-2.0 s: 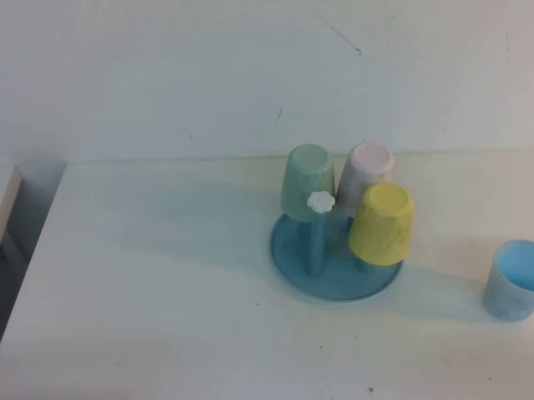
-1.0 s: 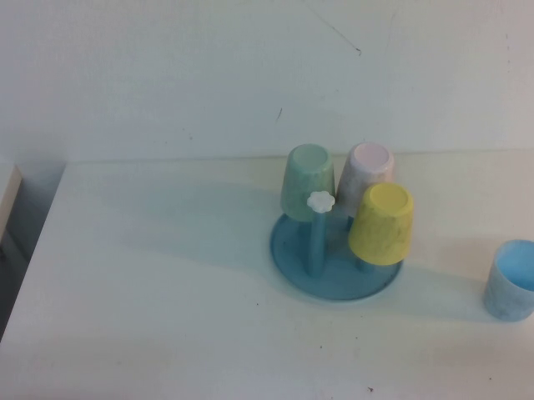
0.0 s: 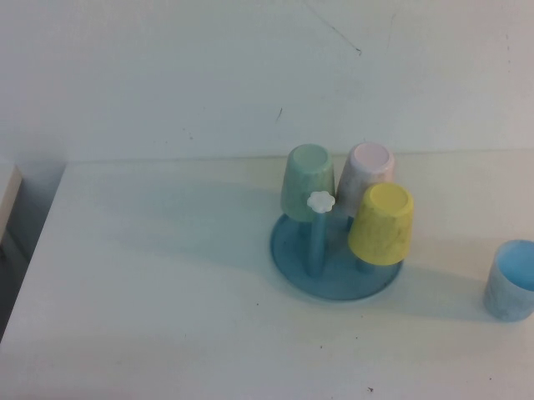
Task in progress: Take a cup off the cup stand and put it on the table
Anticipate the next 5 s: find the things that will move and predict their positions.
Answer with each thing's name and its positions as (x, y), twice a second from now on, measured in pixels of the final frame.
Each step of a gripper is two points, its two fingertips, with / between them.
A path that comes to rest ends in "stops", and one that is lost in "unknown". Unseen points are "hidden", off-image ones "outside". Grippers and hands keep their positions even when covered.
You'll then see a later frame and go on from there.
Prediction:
yellow cup: (381, 225) (381, 225) (381, 225) (381, 225) (381, 225) (377, 226) (371, 219) (463, 139) (454, 254) (440, 268) (443, 226)
robot's right gripper: outside outside (499, 265)/(507, 254) (401, 236)/(430, 206) (381, 218)/(411, 190) (374, 238)/(401, 212) (367, 235)/(391, 209) (460, 165)/(490, 133) (443, 255)/(457, 274) (436, 244)/(431, 305) (445, 164)/(434, 228)

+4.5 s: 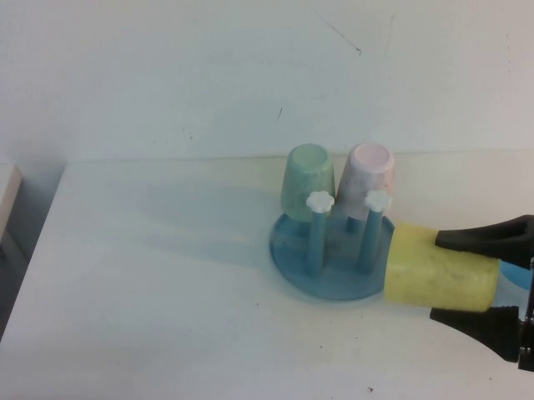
yellow cup: (440, 268) (443, 226) (446, 184) (445, 185) (443, 185) (443, 185) (443, 184) (446, 183) (452, 172) (454, 171) (433, 182)
robot's left gripper: outside outside outside outside (193, 346)/(197, 352) (219, 217)/(233, 232) (362, 197)/(375, 220) (442, 189)/(456, 216) (471, 209)/(473, 212) (473, 213)/(475, 215) (442, 221)/(443, 223)
robot's right gripper: (436, 244)/(431, 305) (445, 164)/(434, 228) (444, 165)/(435, 219) (441, 171)/(435, 217) (441, 170)/(434, 219) (440, 174)/(435, 216) (440, 174)/(435, 216) (439, 178)/(436, 214) (444, 170)/(439, 201) (443, 174)/(441, 195) (436, 185)/(440, 196)

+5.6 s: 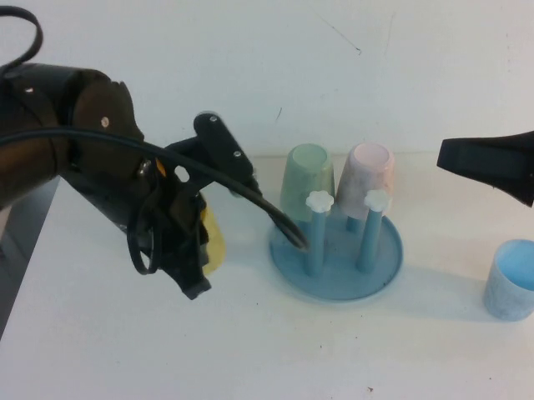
yellow cup: (189, 233) (180, 290) stops
robot's left gripper: (204, 260)/(204, 261) (197, 313)/(197, 314) (200, 311)/(208, 323) (199, 274)/(212, 285) (212, 239)/(212, 239) (99, 364)/(99, 364) outside outside stops
robot's right gripper: (440, 153)/(446, 159) (440, 153)/(451, 157) (440, 153)/(452, 157) (437, 163)/(446, 164) (440, 166)/(441, 165) (458, 142)/(458, 142) outside outside outside outside outside

